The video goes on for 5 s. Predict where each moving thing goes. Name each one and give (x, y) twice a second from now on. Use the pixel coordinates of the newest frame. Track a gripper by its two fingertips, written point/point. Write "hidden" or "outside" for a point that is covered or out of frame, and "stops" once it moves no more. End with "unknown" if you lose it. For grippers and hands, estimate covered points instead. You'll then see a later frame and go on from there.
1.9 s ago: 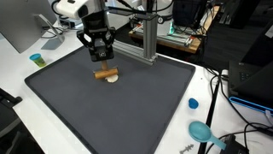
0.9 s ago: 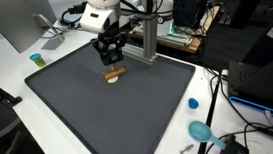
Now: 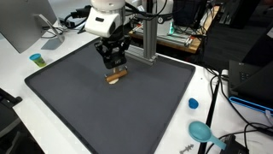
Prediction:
wooden roller: (116, 74) (117, 75) (110, 71) (109, 71) (112, 74) (111, 74) (110, 72) (109, 69) (107, 64) (105, 57) (111, 61)
gripper: (111, 61)/(120, 58) (113, 62)/(122, 59) (103, 53)/(113, 51) (107, 55)/(116, 53) (106, 62)/(115, 59) (105, 63)/(115, 60) (104, 62)/(114, 60) (102, 61)/(111, 59) (95, 47)/(104, 46) (90, 36)/(100, 36) (97, 41)/(105, 43)

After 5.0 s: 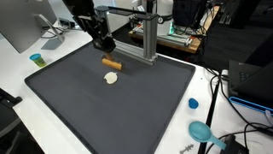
wooden roller: (111, 61) (110, 65) (111, 72) (110, 73) (116, 71) (116, 70) (110, 69) (114, 72) (111, 74) (109, 75) (104, 77)
gripper: (97, 41)/(105, 43) (97, 45)/(101, 49) (97, 51)/(101, 56) (94, 54)/(97, 59) (99, 55)/(103, 60) (99, 53)/(103, 57) (93, 49)/(97, 53) (96, 57)/(100, 62) (91, 59)/(94, 64) (90, 60)/(93, 65) (86, 62)/(89, 67)

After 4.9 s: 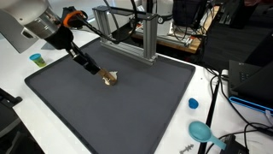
wooden roller: (107, 77) (94, 77) (81, 77) (69, 77) (68, 70) (68, 61) (77, 42) (115, 36) (121, 36) (123, 30) (128, 28)
gripper: (87, 61)/(90, 66) (82, 63)/(84, 69) (68, 66)/(69, 71) (52, 49)/(55, 53) (55, 38)/(59, 40) (57, 39)/(62, 41) (63, 3)/(70, 6) (110, 8)/(118, 9) (112, 11)/(120, 13) (114, 5)/(120, 6) (122, 1)/(129, 1)

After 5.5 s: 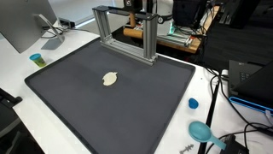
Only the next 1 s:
gripper: (127, 3)/(134, 3) (130, 4)/(139, 4) outside

